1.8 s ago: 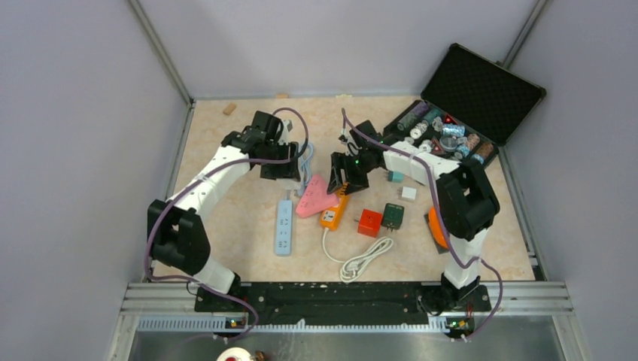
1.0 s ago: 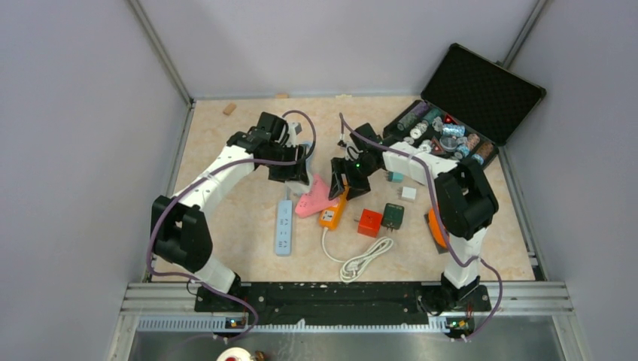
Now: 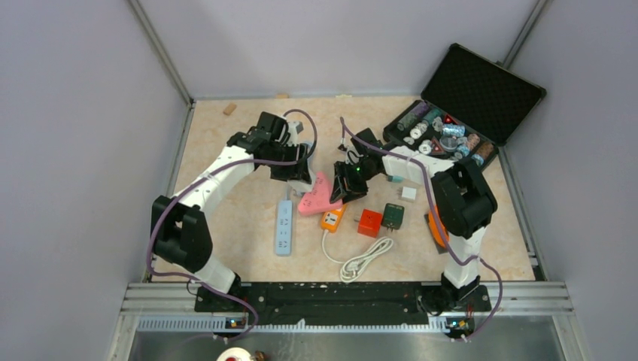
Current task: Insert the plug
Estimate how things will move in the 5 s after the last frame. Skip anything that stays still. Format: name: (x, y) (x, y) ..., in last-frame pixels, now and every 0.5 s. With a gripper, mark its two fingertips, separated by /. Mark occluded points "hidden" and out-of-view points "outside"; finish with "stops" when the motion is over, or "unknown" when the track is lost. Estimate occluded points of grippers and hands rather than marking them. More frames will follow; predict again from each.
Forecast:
white cube adapter: (302, 183) (307, 186) (306, 186) (307, 186) (307, 185) (306, 185) (307, 185) (308, 190) (309, 193) (312, 193) (317, 197)
pink triangular power strip: (319, 197) (319, 197) (319, 197) (319, 197) (319, 198) (318, 198) (317, 200) (317, 205) (318, 206) (320, 207) (326, 211)
orange power strip: (336, 208) (336, 208) (336, 208) (336, 208) (335, 208) (335, 208) (335, 209) (335, 213) (336, 217) (338, 220) (344, 221)
robot's left gripper: (294, 180)/(309, 181) (298, 185)/(314, 188) (296, 183)/(312, 187) (300, 182)/(315, 186) (300, 182)/(315, 186) (299, 183)/(314, 188) (304, 180)/(319, 185) (302, 186)/(317, 189) (300, 191)/(315, 193) (305, 190)/(319, 193) (309, 194)/(323, 196)

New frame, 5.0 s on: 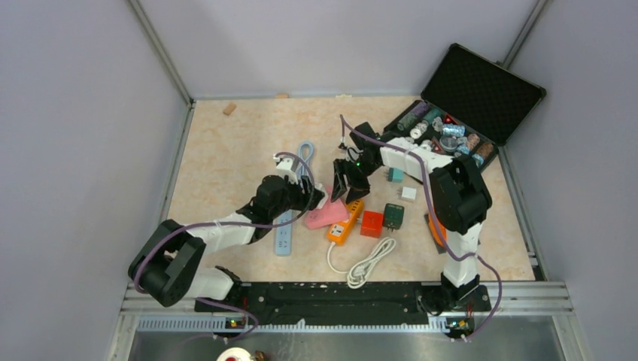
white cube adapter: (317, 197) (321, 200) (321, 200) (321, 201) (320, 203) (318, 206) (319, 205) (318, 206) (322, 209) stops
pink triangular power strip: (327, 211) (330, 213) (330, 213) (330, 214) (331, 217) (332, 218) (329, 216) (330, 218) (335, 222) stops
orange power strip: (345, 221) (349, 222) (349, 222) (349, 222) (348, 225) (347, 227) (347, 227) (347, 227) (354, 231) stops
coiled white cord: (369, 263) (372, 265) (372, 265) (372, 265) (372, 265) (373, 266) (373, 266) (373, 266) (379, 270) stops
red cube adapter: (372, 223) (374, 225) (374, 225) (374, 225) (375, 226) (375, 226) (375, 226) (375, 226) (381, 230) stops
robot's left gripper: (310, 194)/(323, 196) (312, 198)/(326, 199) (312, 198)/(326, 199) (313, 198)/(327, 199) (309, 213)/(327, 215) (300, 217)/(323, 221) (289, 203)/(312, 203) (293, 203)/(305, 200) (303, 204)/(309, 202) (294, 219)/(313, 216) (287, 189)/(311, 186)
robot's right gripper: (333, 201)/(345, 203) (323, 186)/(337, 189) (322, 192)/(333, 193) (324, 192)/(331, 192) (329, 209)/(336, 208) (325, 207)/(338, 205) (320, 194)/(336, 193) (321, 196)/(334, 194) (324, 200)/(333, 199) (324, 202)/(339, 199) (329, 199)/(343, 193)

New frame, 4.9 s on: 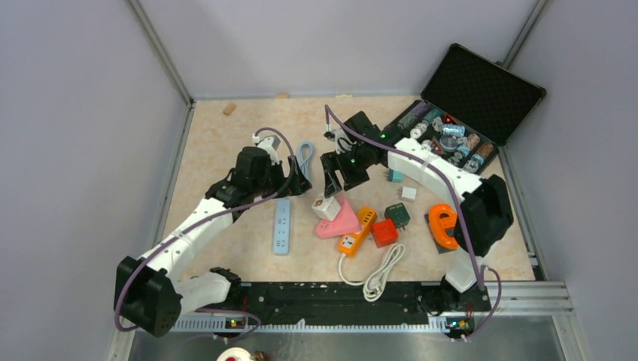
white cube adapter: (326, 207) (325, 207) (328, 207) (331, 208) (334, 208) (338, 208) (342, 210) stops
pink triangular power strip: (339, 220) (339, 221) (341, 222) (343, 223) (346, 223) (348, 222) (350, 224) stops
orange power strip: (357, 231) (357, 231) (359, 231) (361, 232) (365, 233) (366, 235) (368, 237) (370, 241) stops
red cube adapter: (384, 232) (384, 232) (386, 234) (387, 235) (389, 236) (390, 236) (391, 238) (396, 240) stops
robot's left gripper: (286, 188)/(310, 185) (307, 203)/(324, 201) (317, 207)/(331, 206) (323, 207)/(335, 208) (326, 208)/(338, 209) (328, 208)/(341, 209) (332, 208)/(344, 211) (337, 211)/(349, 215) (340, 213)/(352, 218) (330, 213)/(353, 220) (319, 192)/(334, 188)
robot's right gripper: (326, 196)/(343, 190) (338, 214)/(343, 212) (341, 215)/(341, 215) (348, 221)/(348, 221) (349, 214)/(358, 213) (360, 221)/(368, 221) (365, 224)/(370, 224) (367, 229)/(373, 229) (369, 232)/(374, 232) (368, 231)/(374, 232) (352, 215)/(371, 214)

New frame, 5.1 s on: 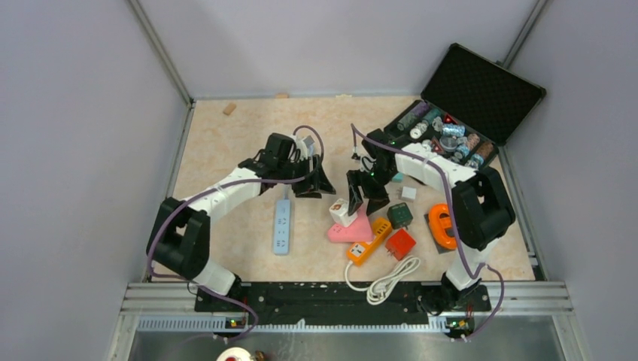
white cube adapter: (343, 212) (345, 213) (348, 217) (352, 221) (355, 224) (350, 221) stops
pink triangular power strip: (352, 227) (353, 228) (355, 232) (358, 237) stops
orange power strip: (369, 241) (370, 243) (372, 248) (375, 254) (376, 257) (374, 253) stops
red cube adapter: (400, 243) (400, 243) (404, 247) (409, 251) (414, 254) stops
dark green cube adapter: (400, 215) (400, 215) (400, 215) (401, 216) (401, 216) (400, 216) (398, 215) (394, 199) (364, 170) (344, 179) (334, 182)
robot's left gripper: (323, 195)/(335, 191) (331, 212)/(339, 210) (335, 213)/(341, 212) (343, 219)/(348, 219) (339, 212)/(354, 214) (319, 180)/(342, 182) (301, 169)/(322, 165) (286, 161)/(309, 156) (284, 157)/(306, 153) (304, 173)/(320, 164) (308, 178)/(322, 171)
robot's right gripper: (351, 214)/(366, 214) (356, 218)/(368, 218) (367, 233)/(376, 233) (373, 242)/(380, 243) (373, 232)/(379, 232) (375, 199)/(400, 195) (390, 221)/(412, 216) (391, 210)/(406, 205) (370, 165)/(384, 157) (349, 189)/(356, 173) (341, 191)/(346, 175)

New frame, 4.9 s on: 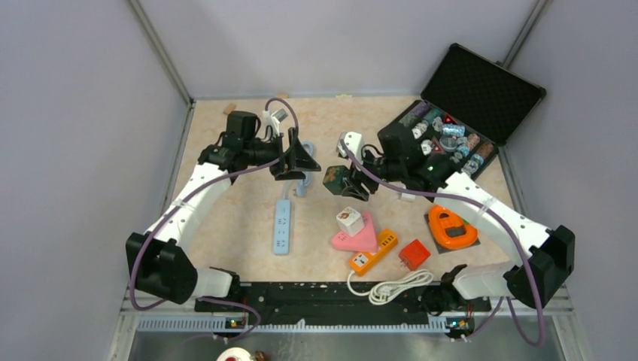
dark green cube adapter: (337, 179) (327, 189) (332, 207) (338, 220) (342, 224) (343, 224) (335, 225) (316, 219) (299, 205) (282, 210) (279, 213)
robot's left gripper: (306, 175)/(320, 168) (303, 171)/(320, 170) (300, 176)/(305, 212) (330, 189)/(319, 226) (348, 218)/(326, 247) (356, 219)/(337, 240) (351, 217)/(337, 234) (332, 210)/(336, 231) (292, 202)/(309, 203) (272, 209)/(290, 207) (272, 215)/(290, 213)
robot's right gripper: (343, 190)/(348, 174) (335, 199)/(336, 182) (340, 218)/(333, 201) (352, 229)/(342, 213) (353, 230)/(343, 214) (354, 230)/(343, 215) (352, 227)/(344, 211) (351, 195)/(363, 169) (364, 179)/(390, 165) (361, 180)/(388, 169) (358, 187)/(383, 176)

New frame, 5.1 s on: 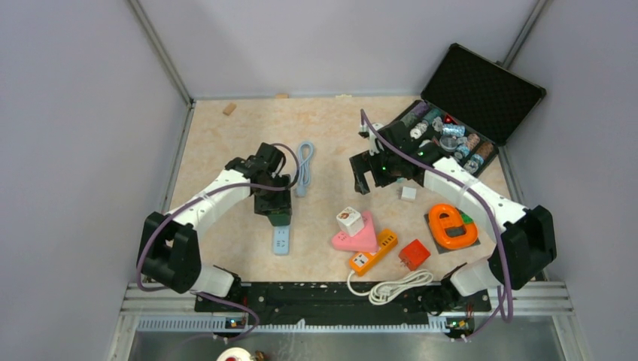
robot's left gripper: (272, 215)/(290, 212) (269, 213)/(286, 211) (272, 215)/(289, 212) (273, 217)/(291, 215) (273, 218)/(291, 215) (275, 219)/(293, 218) (275, 219)/(294, 218) (266, 206)/(297, 205) (245, 183)/(278, 177) (231, 179)/(262, 166) (266, 158)/(299, 155)
robot's right gripper: (357, 187)/(383, 176) (357, 190)/(382, 178) (357, 190)/(381, 178) (357, 190)/(381, 178) (357, 191)/(381, 178) (358, 192)/(382, 180) (364, 186)/(391, 176) (384, 173)/(416, 169) (410, 217)/(440, 229) (404, 241)/(431, 256) (403, 252)/(425, 267)

